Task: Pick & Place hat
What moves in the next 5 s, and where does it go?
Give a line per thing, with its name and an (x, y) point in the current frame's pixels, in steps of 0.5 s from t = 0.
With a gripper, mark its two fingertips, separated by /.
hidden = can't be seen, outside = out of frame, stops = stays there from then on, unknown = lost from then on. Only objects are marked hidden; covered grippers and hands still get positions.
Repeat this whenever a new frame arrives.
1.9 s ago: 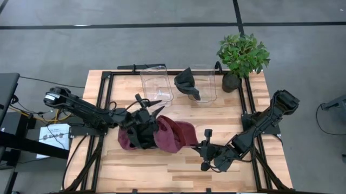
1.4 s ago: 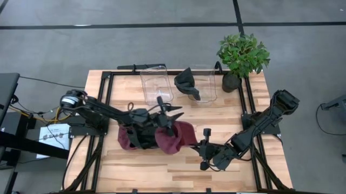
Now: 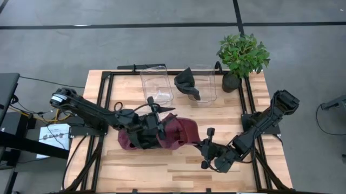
maroon baseball cap: (177, 132) (182, 131) (185, 131) (183, 130) (181, 130) (180, 131) (179, 132) (179, 133) (175, 140) (171, 146) (168, 145)
robot's left gripper: (175, 109)/(177, 114) (163, 112)/(164, 117) (159, 126)/(158, 131) (161, 132)/(161, 135) (163, 132)/(162, 135) (163, 130)/(163, 134) (163, 133)/(162, 137) (161, 140)/(160, 142) (160, 143)/(160, 143) (160, 142)/(160, 142) (158, 140)/(157, 140)
robot's right gripper: (192, 143)/(192, 143) (201, 144)/(201, 144) (201, 143)/(201, 143) (197, 141)/(197, 141) (196, 142)/(196, 142) (194, 142)/(194, 142) (195, 145)/(195, 145) (195, 145)/(195, 145) (192, 148)/(193, 146) (189, 149)/(190, 140) (192, 153)/(192, 143)

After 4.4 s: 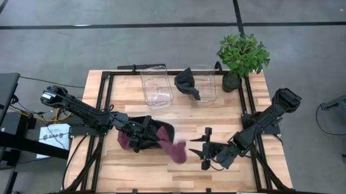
maroon baseball cap: (171, 146) (170, 148) (158, 136) (158, 114) (155, 95) (154, 83) (156, 82) (157, 87) (156, 90) (153, 94) (152, 95)
robot's left gripper: (160, 142)/(160, 142) (159, 141)/(159, 141) (148, 125)/(148, 125) (148, 102)/(148, 103) (144, 84)/(144, 85) (144, 74)/(144, 75) (148, 73)/(148, 73) (149, 80)/(149, 81) (147, 83)/(146, 83) (144, 92)/(143, 92) (142, 98)/(142, 98)
robot's right gripper: (189, 149)/(190, 141) (192, 154)/(192, 143) (191, 151)/(192, 140) (191, 150)/(192, 140) (191, 150)/(192, 140) (189, 147)/(190, 137) (190, 142)/(191, 132) (191, 146)/(192, 136) stops

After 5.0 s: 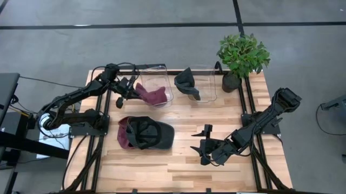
maroon baseball cap: (152, 95) (152, 96) (152, 97) (152, 97) (152, 97) (152, 96) (153, 92) (153, 86) (152, 84) (151, 88) (149, 91)
robot's left gripper: (142, 98)/(142, 98) (144, 101)/(144, 101) (144, 101)/(144, 101) (144, 101)/(144, 101) (144, 102)/(144, 102) (146, 98)/(146, 99) (149, 86)/(149, 86) (150, 79)/(150, 80) (154, 80)/(154, 81) (151, 84)/(151, 85) (146, 88)/(146, 89)
robot's right gripper: (191, 146)/(192, 136) (183, 137)/(185, 127) (171, 114)/(173, 104) (167, 98)/(167, 89) (158, 100)/(157, 91) (157, 96)/(157, 94) (154, 89)/(154, 89) (153, 81)/(153, 81) (154, 83)/(154, 83) (150, 89)/(150, 89) (148, 93)/(148, 93)

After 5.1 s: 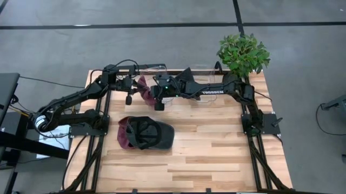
maroon baseball cap: (149, 92) (146, 91) (146, 91) (146, 91) (150, 90) (161, 88) stops
robot's left gripper: (146, 88)/(146, 89) (145, 90)/(145, 91) (145, 90)/(145, 91) (142, 91)/(142, 94) (140, 88)/(140, 94) (140, 88)/(140, 94) (145, 85)/(146, 90) (156, 70)/(158, 74) (160, 61)/(161, 64) (165, 58)/(165, 61) (170, 70)/(170, 71)
robot's right gripper: (147, 95)/(147, 95) (147, 97)/(147, 97) (149, 101)/(149, 95) (149, 106)/(149, 97) (150, 106)/(149, 97) (154, 105)/(154, 95) (172, 101)/(174, 91) (188, 110)/(191, 100) (201, 124)/(202, 115) (209, 133)/(208, 123) (210, 133)/(209, 124)

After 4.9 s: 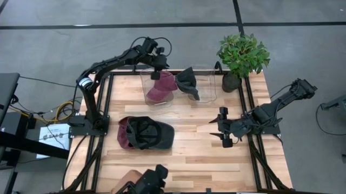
maroon baseball cap: (162, 86) (162, 86) (162, 86) (162, 86) (162, 86) (162, 86) (161, 86) (161, 86) (161, 85) (155, 87) (152, 89)
robot's left gripper: (169, 68)/(169, 69) (171, 73)/(171, 74) (170, 74)/(171, 77) (170, 74)/(172, 79) (169, 76)/(170, 81) (169, 78)/(169, 78) (169, 78)/(169, 78) (170, 78)/(170, 78) (161, 78)/(161, 78) (155, 88)/(155, 88) (154, 90)/(154, 90)

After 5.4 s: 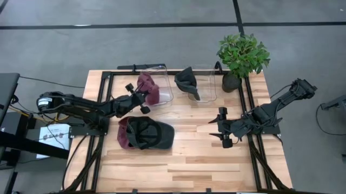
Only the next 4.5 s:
maroon baseball cap: (149, 88) (149, 89) (148, 90) (147, 90) (149, 91) (156, 86) (159, 78) (152, 78) (147, 85) (146, 88)
robot's left gripper: (149, 91)/(149, 91) (150, 96)/(150, 96) (150, 102)/(150, 102) (146, 100)/(146, 100) (149, 96)/(149, 96) (153, 77)/(153, 77) (159, 70)/(159, 70) (151, 82)/(151, 82) (150, 94)/(150, 94) (146, 96)/(146, 96)
robot's right gripper: (209, 134)/(208, 124) (209, 134)/(208, 124) (208, 134)/(207, 124) (208, 134)/(207, 124) (202, 120)/(203, 111) (201, 119)/(202, 109) (201, 121)/(202, 112) (198, 120)/(199, 110) (190, 116)/(192, 107) (182, 119)/(183, 110)

